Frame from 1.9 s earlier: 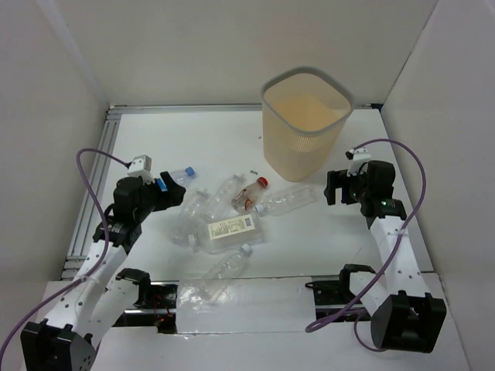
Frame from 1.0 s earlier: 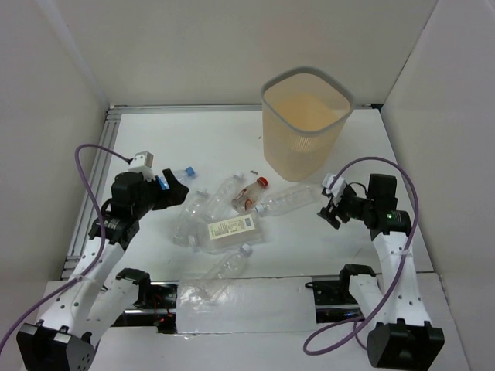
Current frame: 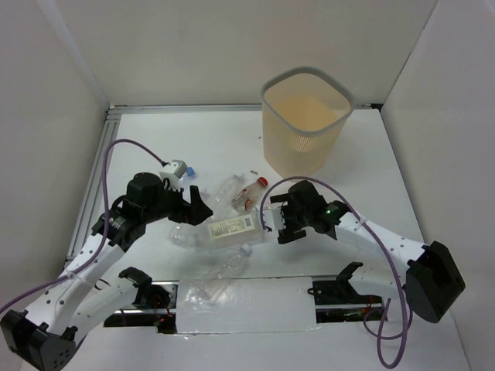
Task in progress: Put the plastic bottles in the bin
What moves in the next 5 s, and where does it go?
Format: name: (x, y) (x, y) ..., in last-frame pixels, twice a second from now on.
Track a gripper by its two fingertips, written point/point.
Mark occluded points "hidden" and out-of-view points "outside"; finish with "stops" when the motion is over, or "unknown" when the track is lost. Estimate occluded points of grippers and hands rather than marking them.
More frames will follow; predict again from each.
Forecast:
clear bottle with blue-white cap: (287, 201) (287, 201) (287, 202) (288, 205) (288, 204) (267, 167) (287, 76) (296, 130) hidden hidden hidden
clear bottle with white cap: (224, 274) (224, 274) (224, 274) (224, 274) (224, 274) (224, 274) (224, 274) (247, 266) (270, 215) (286, 127) (300, 94)
clear bottle with white cap: (189, 217) (189, 217) (189, 217) (189, 217) (189, 217) (189, 215) (183, 213) (179, 212) (186, 214) (190, 216) (191, 216)
clear bottle with white cap: (223, 197) (223, 197) (223, 197) (223, 197) (223, 197) (222, 197) (218, 196) (210, 192) (209, 194) (213, 192) (214, 192)
robot's left gripper: (191, 206)/(212, 211) (201, 219)/(220, 228) (210, 239)/(229, 249) (215, 257)/(234, 270) (213, 259)/(233, 271) (211, 265)/(232, 278) (218, 268)/(233, 277) (241, 265)/(253, 277) (265, 214)/(279, 226) (284, 115)/(296, 120) (309, 103)/(318, 103)
robot's right gripper: (287, 228)/(282, 202) (286, 217)/(283, 192) (280, 215)/(275, 191) (281, 215)/(276, 198) (283, 218)/(279, 199) (246, 181)/(246, 158) (265, 72)/(282, 55) (287, 80)/(310, 60) (333, 100)/(358, 86) (334, 166)/(354, 147) (328, 200)/(331, 194)

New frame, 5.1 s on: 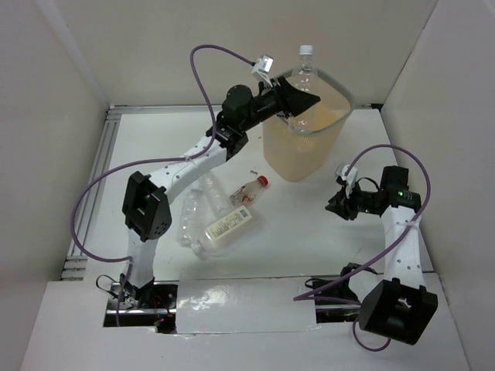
clear bottle with white cap: (304, 90) (318, 96) (311, 122) hidden hidden hidden hidden hidden hidden hidden hidden
large bottle with pale yellow label: (226, 230) (226, 230) (226, 230) (226, 230) (226, 230) (226, 230) (227, 231) (236, 244) (246, 205) (238, 150) (267, 74)
robot's left gripper: (310, 97)/(319, 97) (317, 90)/(339, 92) (295, 84)/(320, 85) (247, 110)/(275, 118) (175, 214)/(200, 209) (162, 231)/(185, 220) (165, 233)/(188, 222) (167, 232)/(190, 221) (169, 226)/(193, 217) (170, 223)/(193, 214) (175, 228)/(200, 221)
robot's right gripper: (325, 207)/(328, 201) (323, 215)/(332, 196) (319, 219)/(328, 194) (293, 222)/(293, 193) (259, 230)/(250, 203) (246, 233)/(234, 209) (239, 238)/(226, 215) (249, 244)/(234, 224) (261, 214)/(252, 189) (247, 166)/(248, 136) (278, 94)/(296, 67)

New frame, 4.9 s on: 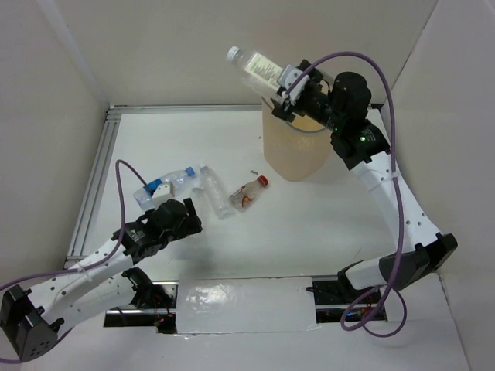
large bottle with pale yellow label: (263, 73) (291, 74) (303, 118) hidden hidden hidden hidden hidden hidden hidden hidden
clear bottle with white cap: (195, 216) (195, 216) (195, 216) (192, 216) (197, 201) (218, 155) (288, 92) (306, 82) (319, 106) hidden hidden
robot's left gripper: (175, 228)/(199, 221) (179, 226)/(203, 221) (178, 225)/(202, 219) (178, 226)/(202, 221) (185, 228)/(200, 226) (212, 178)/(227, 179) (289, 107)/(302, 110) (304, 100)/(315, 98) (302, 91)/(322, 88) (258, 105)/(277, 106) (174, 183)/(196, 177)
robot's right gripper: (272, 97)/(288, 69) (298, 95)/(318, 72) (298, 101)/(320, 76) (296, 124)/(316, 97) (290, 158)/(302, 130) (295, 192)/(297, 188) (302, 206)/(302, 206) (303, 219)/(305, 212) (299, 230)/(305, 204) (285, 227)/(288, 204) (260, 212)/(259, 186)

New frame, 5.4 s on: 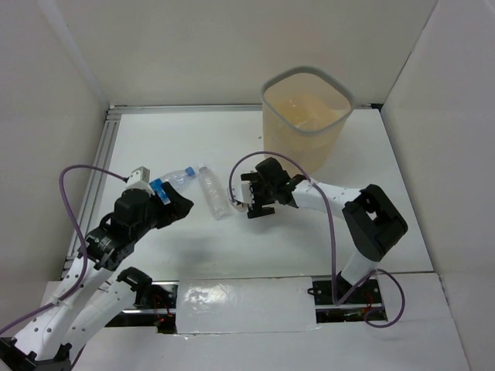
clear bottle with white cap: (212, 192) (211, 192) (212, 192) (213, 191) (212, 191) (212, 191) (213, 191) (215, 191) hidden (270, 116) (312, 87)
small bottle with red cap: (248, 193) (248, 193) (248, 195) (250, 182) (265, 114) (290, 112) hidden hidden hidden hidden hidden
robot's left gripper: (171, 211)/(192, 202) (175, 220)/(196, 211) (178, 218)/(199, 209) (189, 215)/(211, 207) (197, 208)/(218, 203) (202, 210)/(225, 206) (203, 203)/(227, 199) (210, 202)/(231, 199) (219, 200)/(239, 199) (265, 138)/(285, 141) (305, 110)/(324, 114)
robot's right gripper: (257, 207)/(253, 183) (245, 205)/(236, 183) (249, 211)/(240, 197) (243, 200)/(237, 182) (234, 127)/(241, 106) (280, 86)/(301, 65) (284, 126)/(300, 106) (302, 168)/(319, 141) (308, 189)/(321, 163) (313, 214)/(313, 214) (314, 215)/(314, 214)

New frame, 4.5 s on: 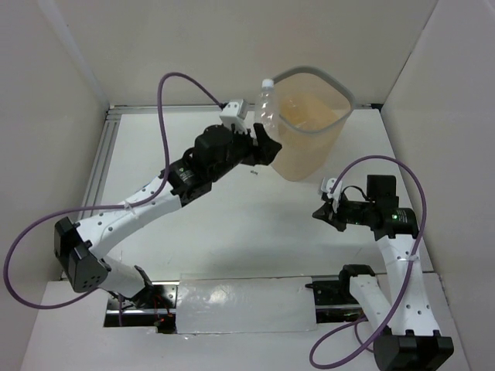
clear bottle with white cap: (266, 119) (312, 88) (311, 86) (311, 101) (311, 106) stops
bottle with blue label and cap: hidden (164, 187) (164, 188) (164, 189) (164, 189) (164, 189) (165, 189) (166, 190) (167, 191) (189, 166) (226, 122)
robot's left gripper: (261, 142)/(281, 145) (305, 110)/(324, 115) (309, 91)/(331, 92) (301, 101)/(328, 103) (231, 103)/(256, 105) (165, 168)/(185, 168) (168, 177)/(189, 183) (165, 171)/(187, 180) (170, 173)/(190, 182) (182, 167)/(191, 170) (234, 100)/(243, 103)
robot's right gripper: (313, 214)/(313, 214) (314, 214)/(314, 214) (314, 224)/(321, 206) (313, 228)/(324, 200) (312, 226)/(325, 199) (311, 227)/(322, 202) (311, 227)/(322, 201) (311, 227)/(322, 201) (312, 227)/(323, 201) (312, 226)/(323, 202) (318, 213)/(318, 213)

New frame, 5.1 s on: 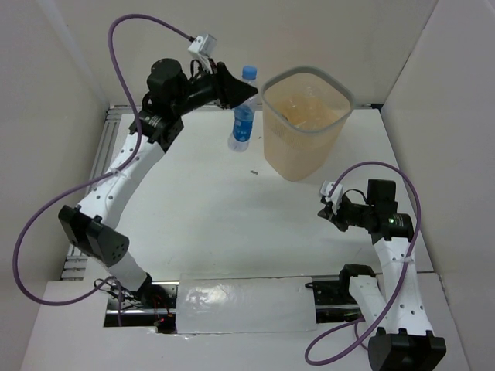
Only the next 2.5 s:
bottle with blue label and cap: (243, 110) (282, 86) (290, 87) (289, 92) (293, 91) (293, 89)
robot's left gripper: (250, 86)/(257, 89) (286, 61)/(287, 60) (288, 59)/(293, 58) (282, 72)/(297, 70) (280, 52)/(299, 52) (233, 108)/(255, 117)
robot's right gripper: (318, 213)/(318, 213) (319, 217)/(319, 217) (318, 219)/(319, 217) (315, 228)/(322, 208) (313, 231)/(324, 204) (318, 211)/(338, 193)

